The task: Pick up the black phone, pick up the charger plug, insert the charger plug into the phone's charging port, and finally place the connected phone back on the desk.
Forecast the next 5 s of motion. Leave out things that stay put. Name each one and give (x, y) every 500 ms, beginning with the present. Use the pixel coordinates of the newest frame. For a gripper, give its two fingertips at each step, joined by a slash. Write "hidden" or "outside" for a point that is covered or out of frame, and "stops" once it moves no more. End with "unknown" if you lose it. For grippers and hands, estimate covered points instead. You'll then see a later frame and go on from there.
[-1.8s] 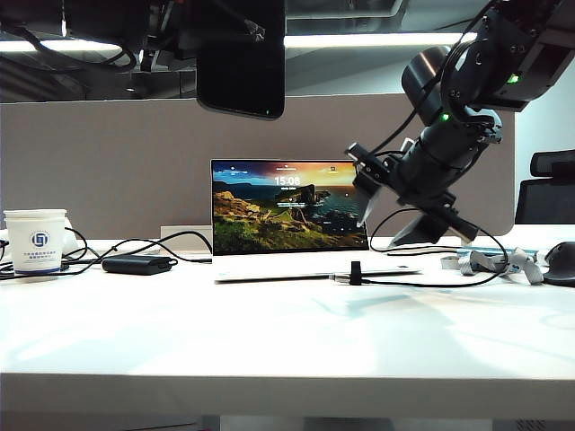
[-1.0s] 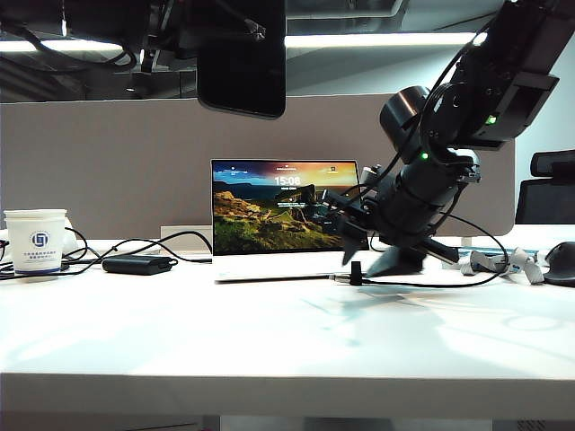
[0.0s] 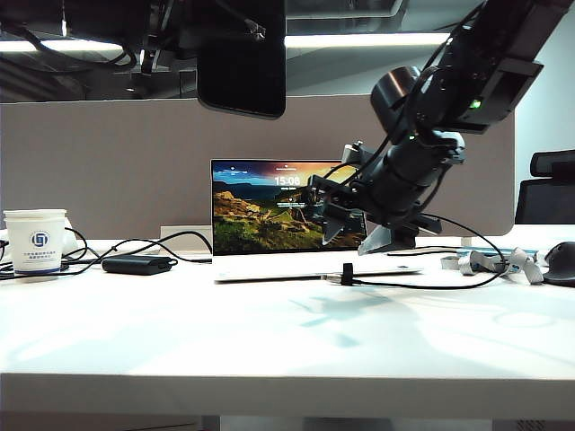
black phone: (242, 40) (242, 40) (242, 40) (242, 40) (242, 40) (242, 40) (242, 42) (242, 39) (243, 30) stops
charger plug on black cable: (338, 279) (339, 277) (345, 258) (356, 221) (373, 263) (379, 297) (374, 297) stops
robot's left gripper: (259, 33)/(262, 28) (259, 32)/(261, 28) (259, 32)/(262, 28) (259, 32)/(262, 27) (259, 32)/(262, 28) (259, 32)/(262, 28) (259, 38)/(262, 33) (259, 31)/(262, 26) (259, 21)/(262, 16) stops
robot's right gripper: (313, 240)/(348, 253) (331, 276)/(342, 279) (333, 236)/(337, 236) (335, 215)/(337, 214) (346, 248)/(346, 245) (351, 297)/(346, 279) (343, 251)/(343, 236) (331, 185)/(351, 199) (345, 233)/(372, 259) (335, 267)/(356, 294) (343, 258)/(369, 286)

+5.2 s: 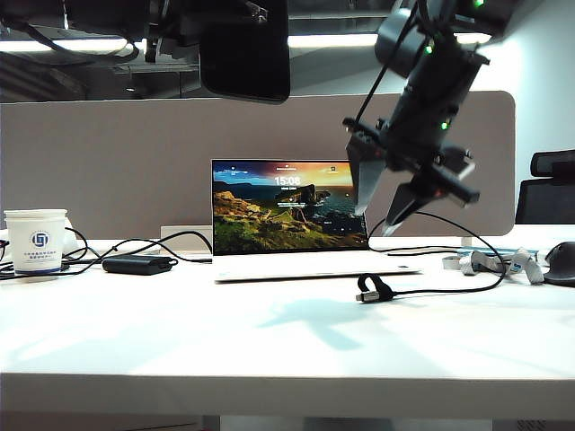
black phone: (244, 23) (246, 17) (248, 13) (248, 13) (247, 13) (248, 13) (249, 12) (249, 12) stops
charger plug on black cable: (371, 297) (371, 297) (371, 297) (371, 297) (371, 297) (371, 297) (375, 253) (379, 208) (362, 98) (348, 23) (346, 17)
robot's left gripper: (260, 15)/(263, 10) (263, 4)/outside (263, 3)/outside (263, 4)/outside (263, 4)/outside (263, 4)/outside (263, 4)/outside (264, 7)/(266, 2) (267, 3)/outside stops
robot's right gripper: (350, 215)/(376, 237) (354, 248)/(383, 269) (341, 255)/(372, 274) (342, 273)/(370, 289) (342, 283)/(371, 298) (344, 293)/(373, 307) (355, 300)/(361, 303) (361, 254)/(367, 257) (360, 76)/(363, 80) (338, 26)/(340, 32) (331, 2)/(334, 8)

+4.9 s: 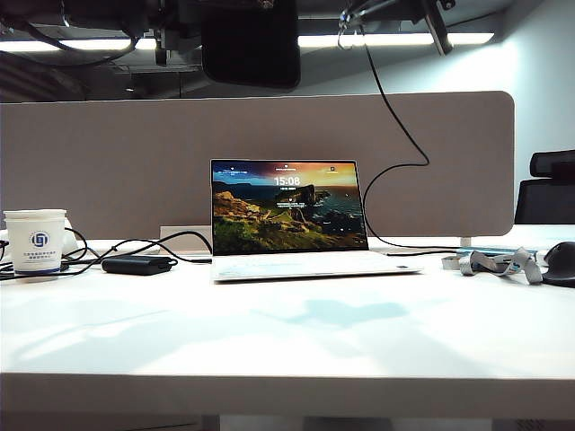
black phone: (250, 8) (253, 4) (255, 2) stops
robot's left gripper: (267, 2)/outside outside outside outside outside outside outside outside outside outside outside
robot's right gripper: (335, 12)/(337, 18) outside outside outside outside outside outside outside outside outside outside

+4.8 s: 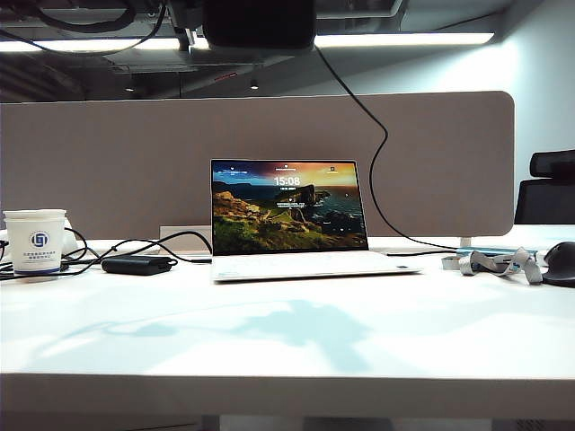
black phone: (259, 0) (260, 0) (260, 0) (258, 21) (242, 138) (237, 217) (239, 255) (246, 260) (243, 289) (238, 298) (236, 301)
charger plug on black cable: hidden hidden hidden hidden (261, 119) (261, 164) (261, 198) (267, 213) hidden (243, 273) (243, 273)
robot's left gripper: outside outside outside (278, 10)/(279, 1) (257, 148)/(261, 142) (259, 225)/(263, 220) (261, 261)/(266, 256) (265, 268)/(269, 262) (239, 296)/(265, 273) (198, 299)/(255, 254) (190, 196)/(201, 189)

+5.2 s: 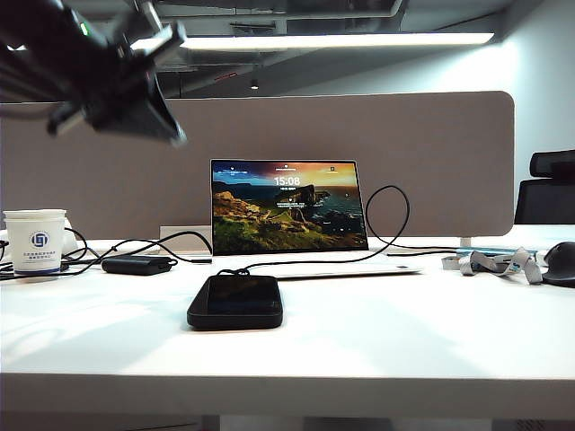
robot's left gripper: (183, 136)/(185, 135) (160, 36)/(164, 33) outside outside outside outside (6, 41)/(10, 39) outside outside outside outside

